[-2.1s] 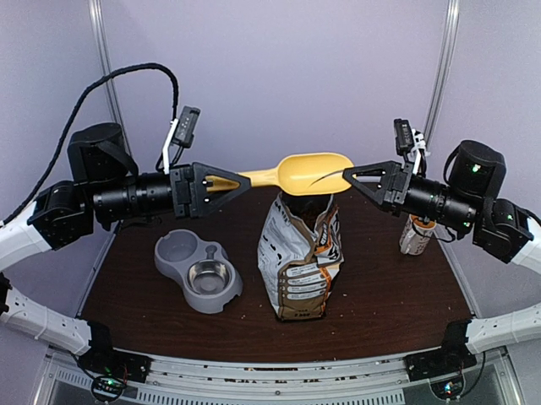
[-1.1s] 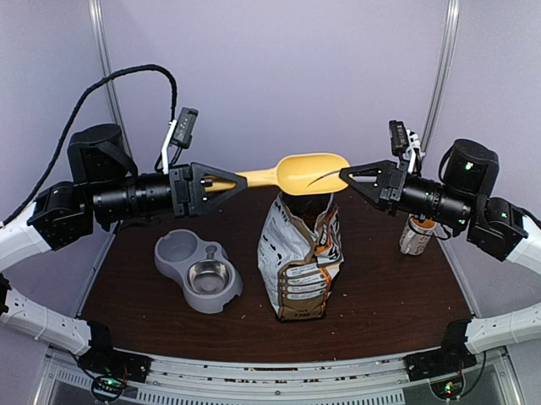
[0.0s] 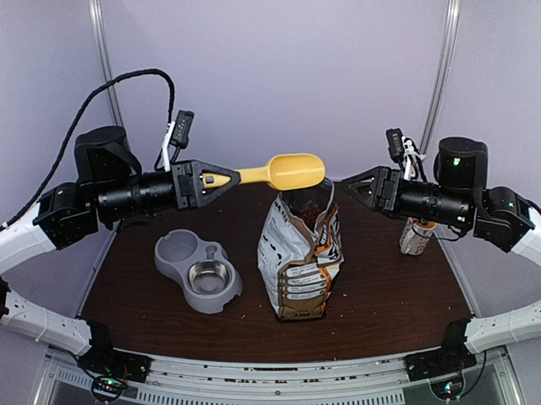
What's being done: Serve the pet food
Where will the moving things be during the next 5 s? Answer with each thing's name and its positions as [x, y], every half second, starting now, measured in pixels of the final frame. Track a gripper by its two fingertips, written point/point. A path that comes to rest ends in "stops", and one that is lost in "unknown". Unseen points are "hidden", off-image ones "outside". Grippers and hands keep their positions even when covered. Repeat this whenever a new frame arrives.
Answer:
yellow plastic scoop: [281, 173] [257, 167] [252, 175] [249, 184] [218, 223] [218, 220] [232, 199] [250, 178] [266, 161] [268, 163] [274, 176]
pet food bag: [300, 251] [300, 251] [302, 250] [309, 248] [330, 244] [338, 242] [341, 242] stops
left gripper: [240, 178]/[238, 174] [220, 172]/[218, 169] [215, 175]/[213, 172] [210, 173]/[208, 170] [205, 174]/[201, 172] [211, 159]/[206, 157] [222, 136]/[216, 134] [234, 113]/[228, 112] [243, 95]/[237, 95] [245, 99]/[238, 99] [249, 118]/[240, 122]
right gripper: [341, 183]/[337, 186] [326, 197]/[328, 194] [322, 197]/[328, 196] [339, 197]/[343, 196] [346, 203]/[351, 200] [343, 191]/[350, 192] [337, 171]/[345, 178] [312, 176]/[323, 182] [286, 185]/[298, 189] [284, 184]/[293, 188] [291, 193]/[295, 195]

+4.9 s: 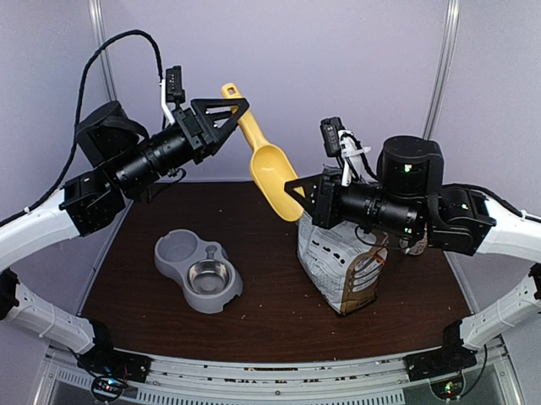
yellow plastic scoop: [269, 167] [290, 200] [299, 253] [295, 254] [291, 254] [288, 256] [283, 244] [276, 222] [269, 199] [261, 192] [247, 203]
pet food bag: [342, 241] [342, 241] [342, 241] [342, 241] [342, 241] [342, 241] [342, 241] [342, 241] [342, 241] [337, 245] [324, 256]
left gripper: [249, 105]/[242, 105] [251, 155]/[236, 170] [250, 206]/[228, 220] [252, 224]/[236, 235] [252, 236]/[244, 241] [251, 240]/[247, 243] [247, 231]/[244, 233] [239, 213]/[237, 215] [232, 195]/[230, 197] [224, 190]/[223, 191] [210, 201]/[209, 202]
right gripper: [284, 186]/[289, 189] [309, 210]/[313, 212] [320, 258]/[324, 260] [315, 257]/[319, 260] [311, 256]/[315, 259] [309, 258]/[316, 258] [319, 246]/[328, 245] [336, 223]/[345, 224] [354, 200]/[362, 202] [349, 195]/[355, 198] [320, 208]/[325, 211]

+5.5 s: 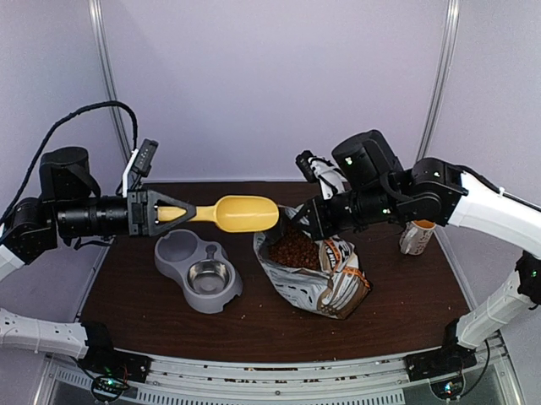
yellow plastic scoop: [232, 214] [251, 230] [263, 233] [283, 245] [291, 256] [286, 242] [277, 231] [279, 230] [281, 228] [277, 223] [258, 208]
pet food bag: [311, 266] [309, 269] [309, 270] [311, 268] [312, 267] [313, 265] [318, 260] [319, 259] stops
left gripper: [196, 212]/[194, 213] [230, 225]/[227, 228] [258, 229]/[254, 233] [279, 242]/[274, 245] [279, 251]/[275, 256] [258, 236]/[256, 241] [245, 226]/[243, 232] [245, 223]/[243, 230] [245, 220]/[243, 228] [241, 214]/[238, 223] [220, 201]/[218, 210]
right gripper: [291, 222]/[294, 224] [282, 227]/[285, 230] [278, 232]/[281, 234] [287, 225]/[290, 227] [297, 220]/[301, 223] [314, 214]/[317, 217] [327, 207]/[329, 210] [331, 205]/[333, 208] [333, 204]/[336, 207] stops

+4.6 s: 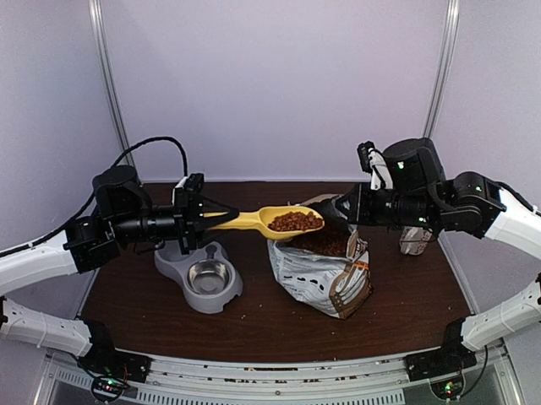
yellow plastic scoop: [276, 221] [251, 203] [212, 218] [196, 247] [188, 258] [181, 268] [175, 276] [175, 271] [172, 264] [171, 250] [217, 219]
left gripper: [239, 213]/[237, 222] [213, 197]/[212, 206] [179, 215]/[179, 223] [167, 245]/[167, 251] [163, 256]/[162, 262] [160, 265]/[159, 271] [156, 272]/[155, 278] [156, 264]/[155, 270] [156, 256]/[154, 262] [156, 242]/[153, 247] [196, 212]/[194, 216]
right gripper: [336, 203]/[338, 206] [336, 203]/[339, 205] [338, 202]/[341, 204] [339, 202]/[341, 204] [340, 202]/[342, 204] [340, 202]/[343, 204] [341, 202]/[343, 204] [341, 202]/[343, 204] [341, 202]/[343, 204] [340, 202]/[343, 204] [322, 211]/[325, 213]

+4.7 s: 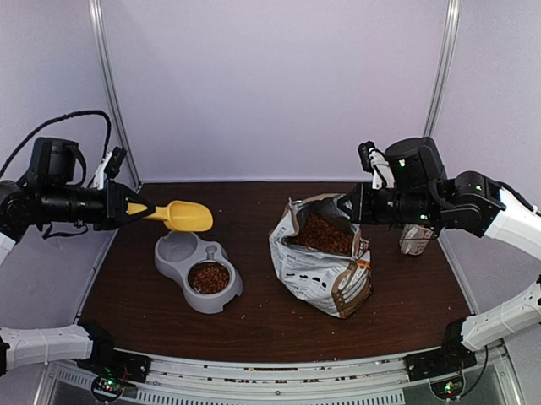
yellow plastic scoop: [179, 215] [236, 220] [279, 232] [293, 243] [303, 254] [301, 255] [289, 244] [280, 232] [275, 222] [271, 211] [269, 199]
pet food bag: [321, 256] [317, 263] [313, 267] [314, 267] [320, 269] [324, 269] [324, 268] [326, 265] stops
left gripper: [156, 209]/[154, 213] [217, 213]/[214, 217] [269, 226]/[265, 230] [289, 239]/[284, 244] [298, 250]/[293, 255] [287, 249]/[283, 254] [262, 234]/[258, 239] [248, 223]/[246, 230] [240, 214]/[238, 222] [234, 204]/[232, 213] [229, 194]/[227, 203]
right gripper: [337, 202]/[340, 205] [315, 215]/[318, 218] [298, 224]/[301, 227] [300, 222]/[303, 225] [312, 218]/[315, 221] [319, 216]/[322, 219] [323, 215]/[326, 218] [327, 212]/[329, 214] [330, 211]/[332, 213] stops

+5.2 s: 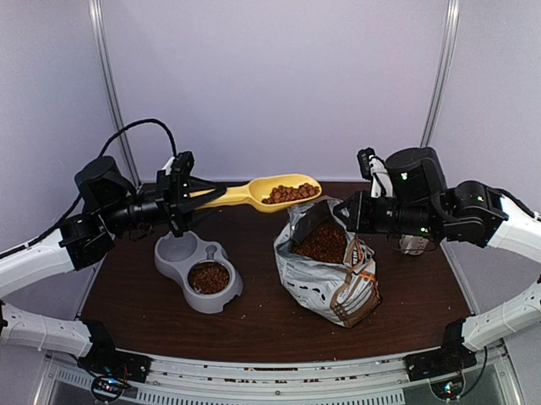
yellow plastic scoop: [268, 194] [224, 203] [192, 221] [168, 227] [160, 247] [155, 255] [145, 252] [150, 251] [153, 242] [183, 222] [240, 200]
left gripper: [227, 189]/[225, 198] [189, 202]/[188, 210] [164, 222]/[164, 229] [142, 229]/[143, 235] [140, 247]/[140, 252] [138, 251]/[137, 256] [132, 248]/[130, 253] [137, 246]/[135, 250] [140, 236]/[138, 241] [161, 217]/[159, 221] [207, 192]/[205, 197]

